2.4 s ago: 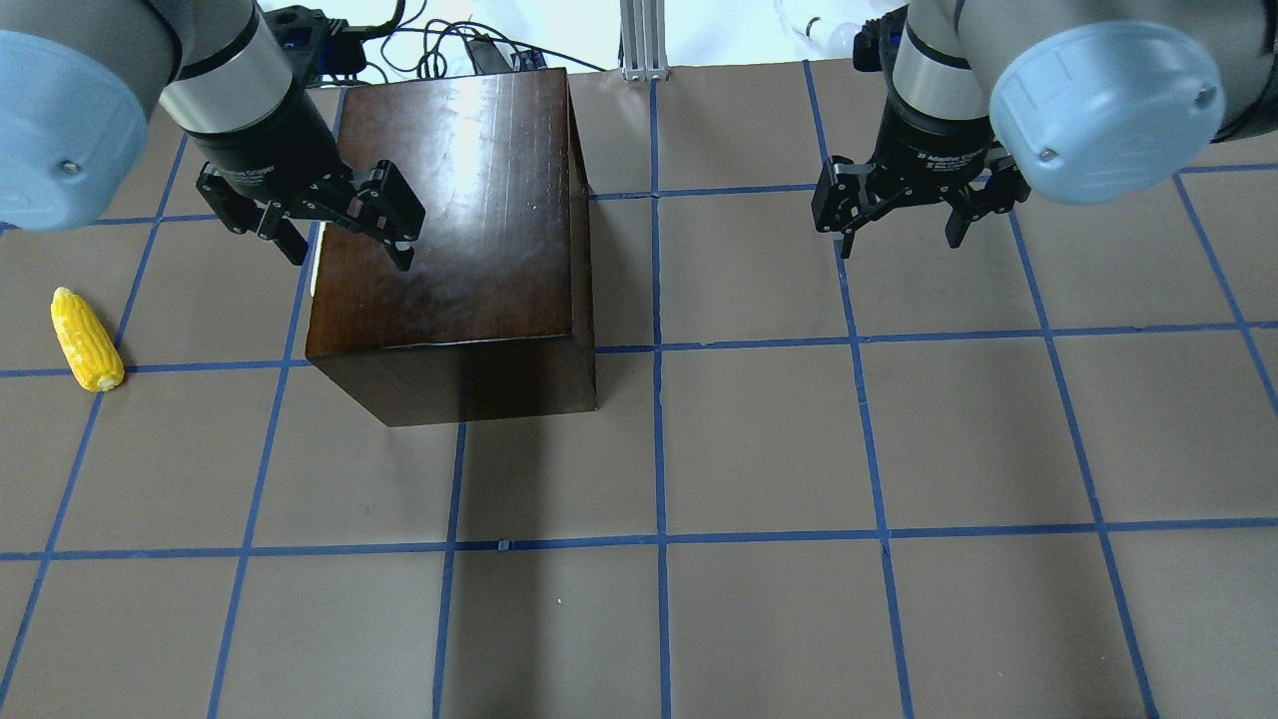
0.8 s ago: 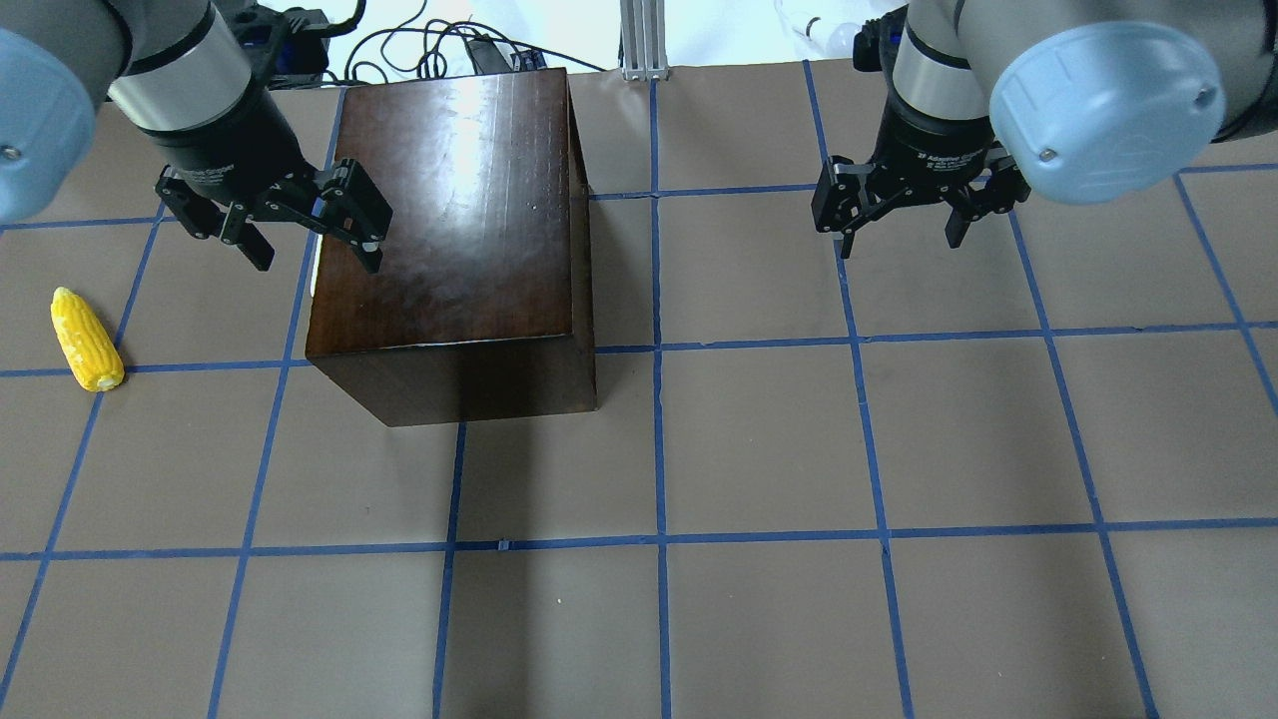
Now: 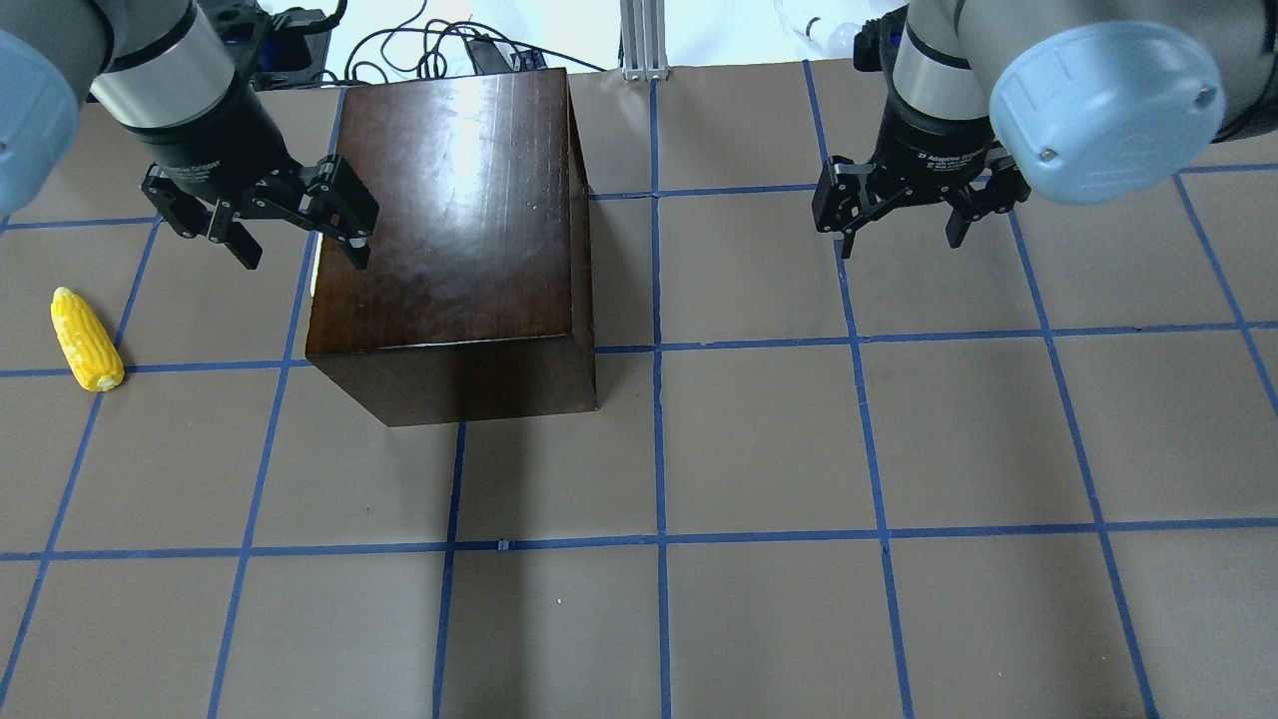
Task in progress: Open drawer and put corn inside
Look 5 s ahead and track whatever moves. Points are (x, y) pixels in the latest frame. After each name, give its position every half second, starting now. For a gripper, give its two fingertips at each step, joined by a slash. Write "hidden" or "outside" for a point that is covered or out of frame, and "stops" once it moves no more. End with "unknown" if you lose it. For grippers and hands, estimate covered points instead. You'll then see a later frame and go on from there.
robot's left gripper: (266, 263)/(364, 263) (199, 248)/(294, 238) (111, 233)/(196, 222) (170, 221)/(238, 206) (227, 233)/(284, 214) (261, 239)/(312, 220) (277, 242)/(326, 223) (287, 249)/(334, 229) stops

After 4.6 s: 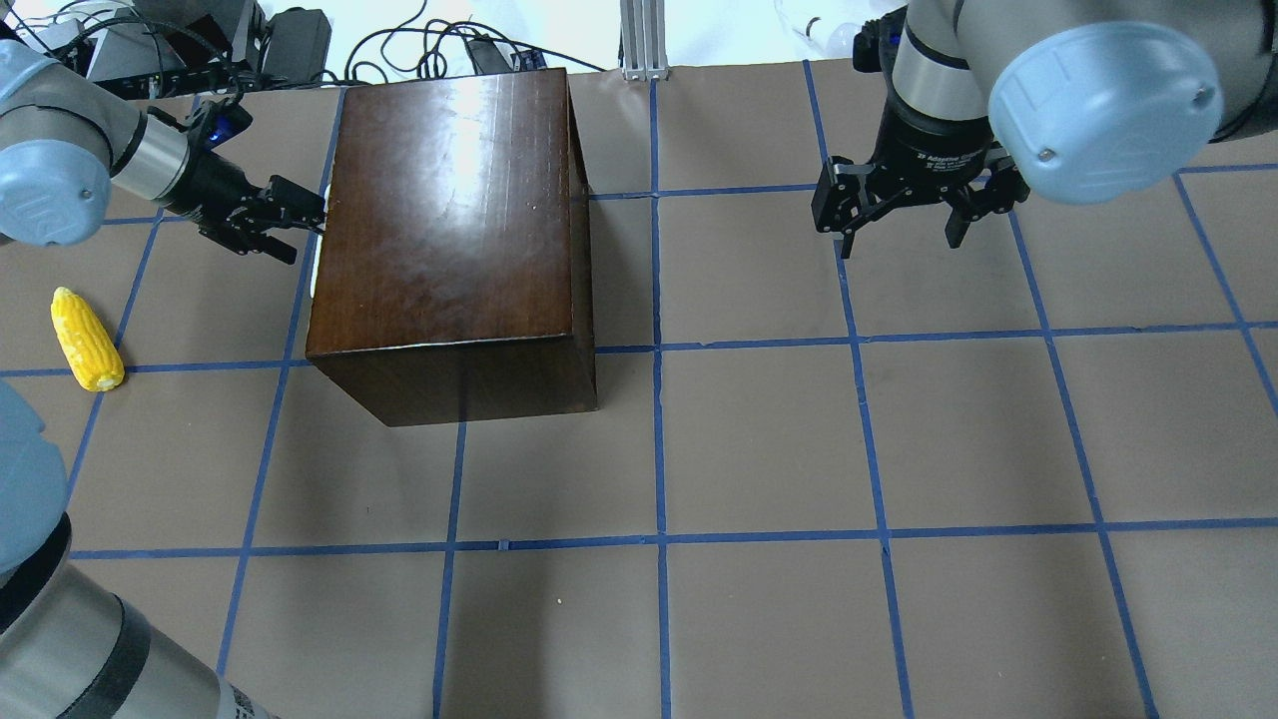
wooden drawer with white handle: hidden (401, 248) (397, 248) (392, 248) (383, 248) (367, 248) (355, 249) (329, 252) (309, 255) (294, 257) (283, 259)
robot's left gripper: (300, 258)/(345, 239) (295, 253)/(341, 236) (287, 256)/(333, 242) (283, 256)/(329, 244) (269, 247)/(316, 240) (257, 238)/(304, 236) (244, 237)/(291, 239) (222, 238)/(268, 243) (201, 243)/(246, 251) (185, 242)/(230, 252) (169, 241)/(214, 253)

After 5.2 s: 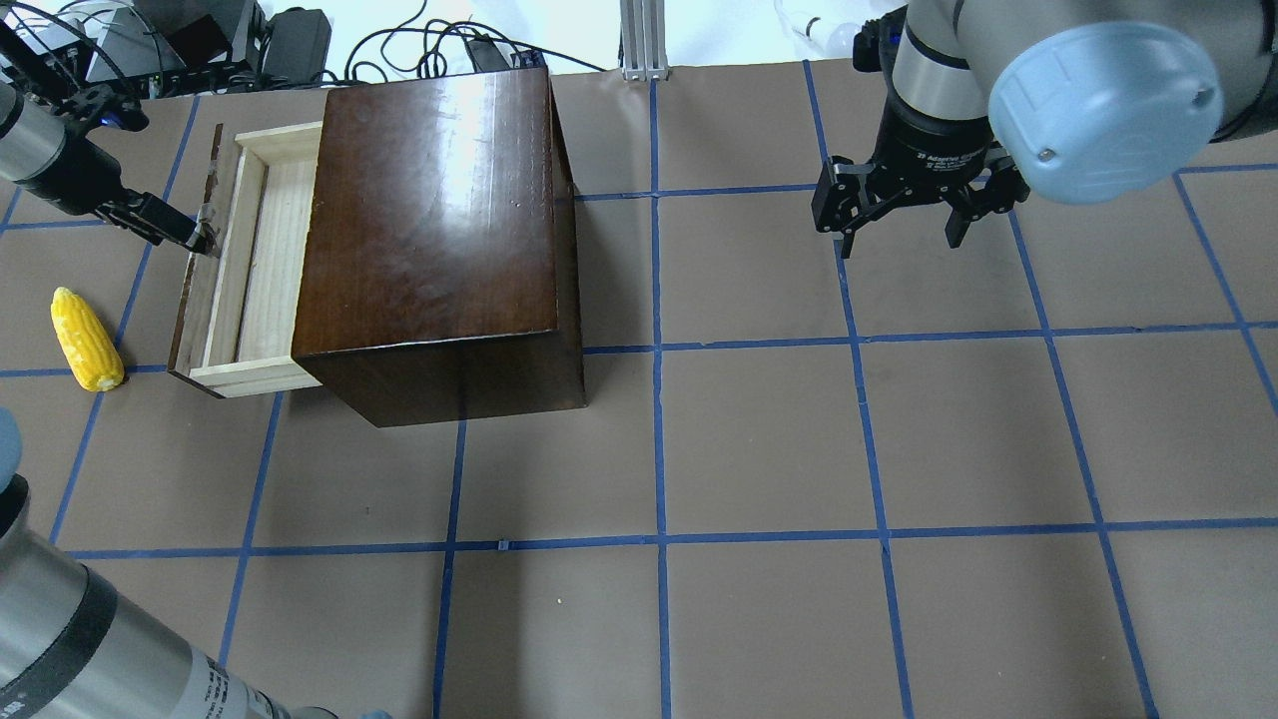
yellow corn cob: (86, 340) (86, 340) (86, 340) (86, 340) (86, 340) (86, 340) (86, 340) (86, 339) (88, 336) (59, 297) (36, 206)
robot's left gripper: (166, 240)/(210, 253) (138, 234)/(185, 245) (43, 228)/(104, 226) (12, 254)/(81, 227) (36, 285)/(102, 249) (36, 319)/(104, 286) (46, 342)/(113, 310) (50, 350)/(116, 319) (75, 346)/(101, 333) (49, 304)/(65, 297) (19, 215)/(37, 211)

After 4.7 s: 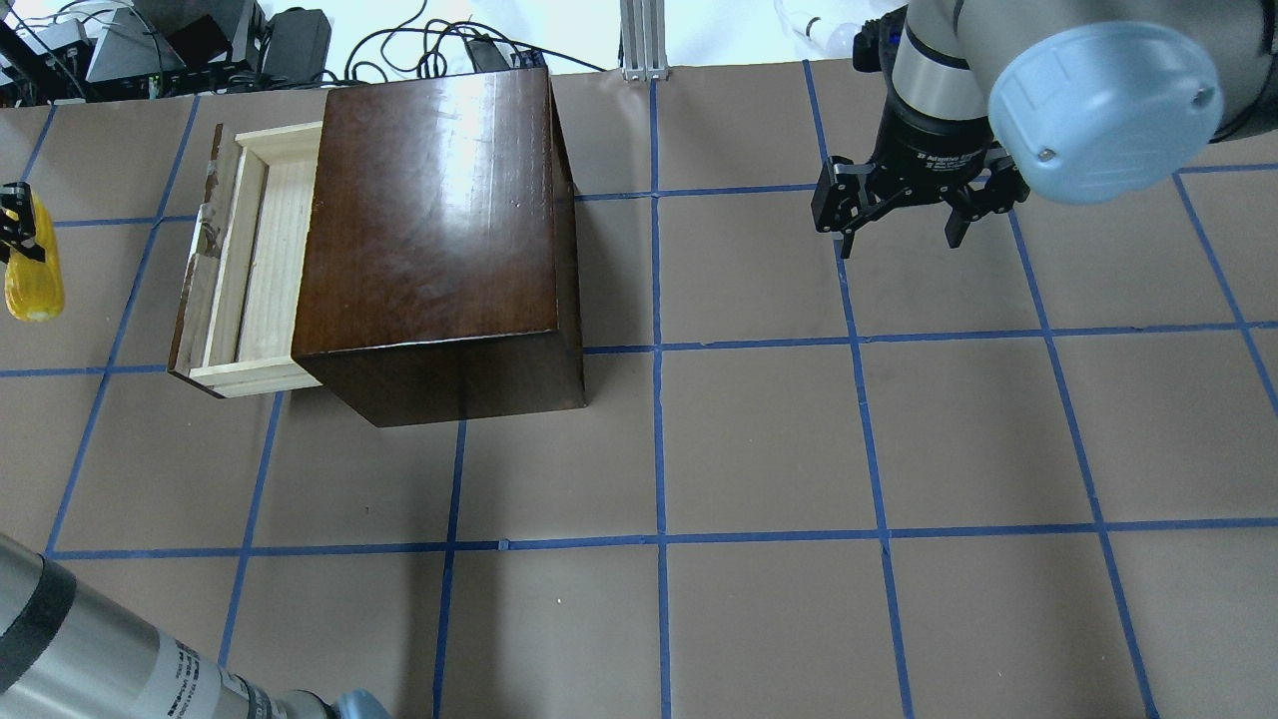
yellow corn cob: (30, 256) (41, 162) (136, 155) (226, 165) (253, 197) (274, 216) (283, 224) stops
robot's left gripper: (26, 266)/(43, 261) (29, 171)/(45, 168) (133, 131)/(149, 129) (222, 172)/(237, 171) (254, 211)/(268, 210) (269, 223)/(282, 222) (276, 226)/(302, 223) (239, 207)/(307, 199) (212, 161)/(288, 155) (264, 145)/(349, 142) (322, 189)/(411, 184)

